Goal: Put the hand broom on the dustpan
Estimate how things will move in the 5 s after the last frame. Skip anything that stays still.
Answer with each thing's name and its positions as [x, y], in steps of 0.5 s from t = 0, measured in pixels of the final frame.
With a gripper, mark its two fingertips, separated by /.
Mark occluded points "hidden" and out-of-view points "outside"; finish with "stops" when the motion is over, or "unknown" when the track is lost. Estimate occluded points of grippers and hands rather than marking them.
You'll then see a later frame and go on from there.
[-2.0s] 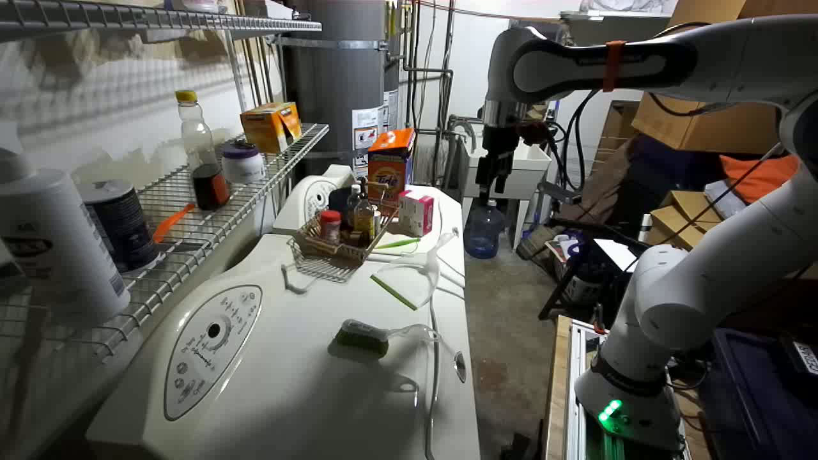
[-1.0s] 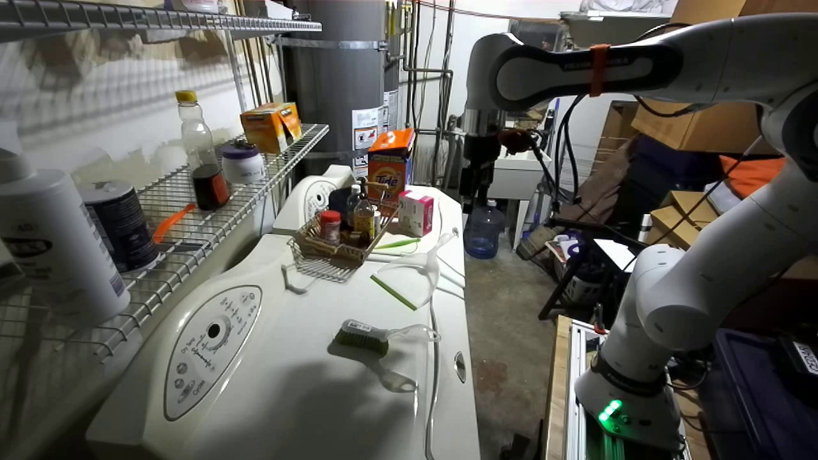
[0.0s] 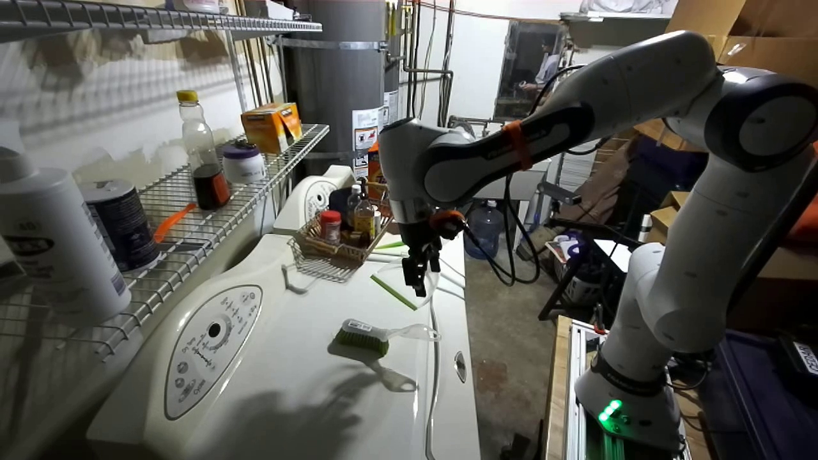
hand broom with green bristles: [382, 336] [382, 336] [382, 336] [382, 336] [382, 336] [381, 332] [405, 303] [423, 279] [438, 257] [440, 244] [438, 235]
gripper: [435, 271]/[422, 294] [432, 276]/[416, 299] [421, 306]/[402, 329] [413, 315]/[393, 339] [403, 323]/[390, 341] [395, 329]/[389, 338] [414, 303]/[411, 312] [447, 249]/[449, 256] [450, 245]/[452, 252] [452, 232]/[454, 238] [449, 223]/[453, 228]

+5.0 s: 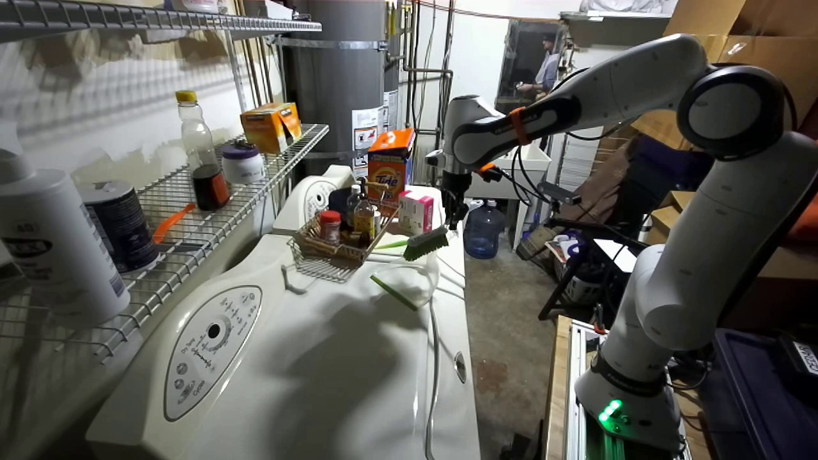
hand broom with green bristles: [438, 235] [429, 238] [421, 246] [424, 253] stops
gripper: [449, 223]/[453, 228] [444, 224]/[448, 229] [429, 234]/[434, 239] [433, 244]/[439, 248] [432, 246]/[437, 251] [428, 251]/[433, 255] [430, 252]/[435, 257] [429, 251]/[435, 256] [430, 248]/[436, 254] [426, 243]/[441, 255] [426, 235]/[442, 248]

